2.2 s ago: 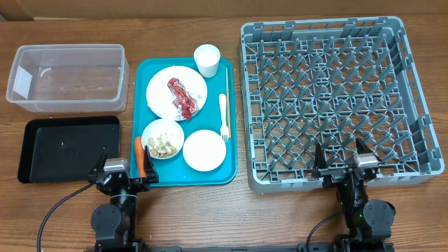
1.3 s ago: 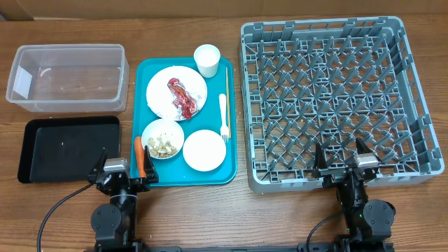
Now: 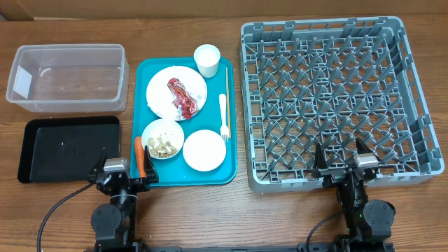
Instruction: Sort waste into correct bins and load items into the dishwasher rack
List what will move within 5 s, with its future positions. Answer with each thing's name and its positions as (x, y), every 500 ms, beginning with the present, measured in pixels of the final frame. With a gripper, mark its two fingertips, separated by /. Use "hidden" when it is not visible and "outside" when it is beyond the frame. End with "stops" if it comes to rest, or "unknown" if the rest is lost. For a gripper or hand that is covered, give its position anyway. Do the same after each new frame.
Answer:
robot's left gripper: (108, 151)/(146, 147) (102, 152)/(141, 147) (113, 144)/(153, 148) (131, 140)/(169, 152) (128, 139)/(171, 157) (125, 124)/(165, 133) (155, 131)/(182, 124) (165, 129)/(199, 121) (172, 122)/(185, 118) (169, 129)/(181, 125) (161, 98)/(176, 95)

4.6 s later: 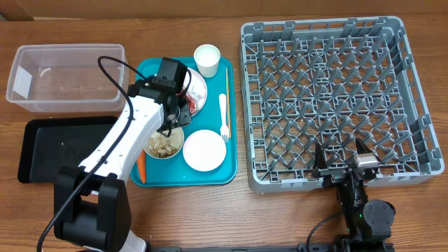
large crumpled white napkin: hidden (167, 100) (167, 100) (167, 100) (167, 100) (167, 100) (164, 94) (143, 78) (81, 90) (71, 84) (72, 87)
robot's left gripper: (168, 124)/(180, 120) (160, 96)/(175, 93) (160, 97)/(175, 94) (157, 100)/(173, 96) (157, 100)/(173, 97) (160, 101)/(165, 100) (160, 90)/(160, 90) (137, 71)/(137, 71) (78, 85)/(78, 85) (59, 77)/(59, 77) (71, 83)/(75, 82)

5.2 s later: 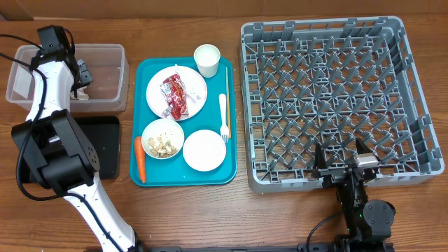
robot's left gripper: (68, 86)/(79, 82) (52, 76)/(79, 68) (57, 72)/(76, 61) (67, 73)/(69, 71) (64, 77)/(86, 63) (93, 68)/(93, 68) (134, 55)/(138, 54) (185, 106)/(202, 106) (170, 99)/(192, 99) (169, 104)/(191, 105) (174, 107)/(187, 107)

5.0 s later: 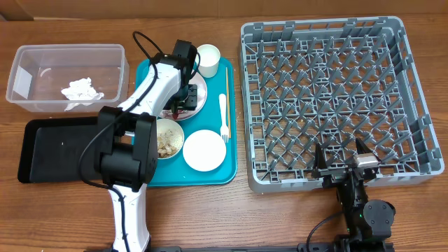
red foil wrapper: (174, 97) (171, 97) hidden hidden (102, 85) stops
robot's left gripper: (174, 107)/(187, 107) (174, 108)/(174, 108) (157, 67)/(158, 67) (95, 76)/(95, 76) (96, 84)/(106, 79) (88, 89)/(114, 77) (115, 50)/(144, 43) (165, 73)/(189, 65) (171, 88)/(191, 78) (174, 93)/(191, 82) (177, 92)/(190, 83)

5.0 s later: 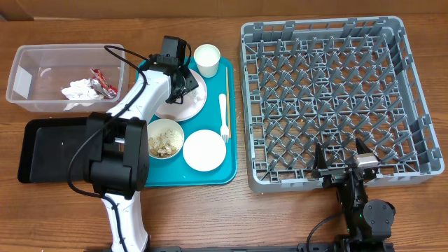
small twisted white napkin: (189, 87) (189, 87) (189, 87) (188, 85) (175, 57) (83, 74) (57, 97) hidden hidden (55, 99) (55, 99)
robot's left gripper: (177, 92)/(190, 83) (177, 92)/(190, 84) (180, 91)/(188, 86) (185, 83)/(186, 83) (162, 51)/(163, 51) (72, 76)/(73, 76) (55, 93)/(59, 89) (39, 91)/(57, 75) (74, 59)/(110, 37) (177, 115)/(198, 113) (179, 126)/(200, 122)

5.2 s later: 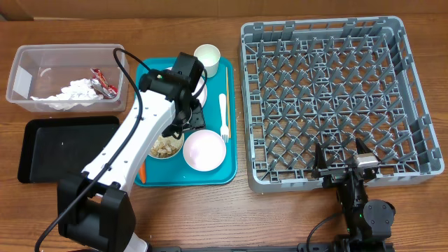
white bowl with food scraps: (163, 139) (163, 139) (163, 139) (163, 139) (163, 139) (162, 140) (159, 134) (156, 122) (134, 122) (91, 136) (73, 148)
robot's left gripper: (175, 131)/(196, 126) (175, 140)/(193, 136) (171, 138)/(189, 131) (172, 134)/(187, 127) (173, 137)/(187, 131) (180, 135)/(181, 134) (178, 131)/(178, 131) (176, 117)/(176, 117) (157, 113)/(157, 113) (110, 120)/(110, 120) (80, 150)/(81, 149)

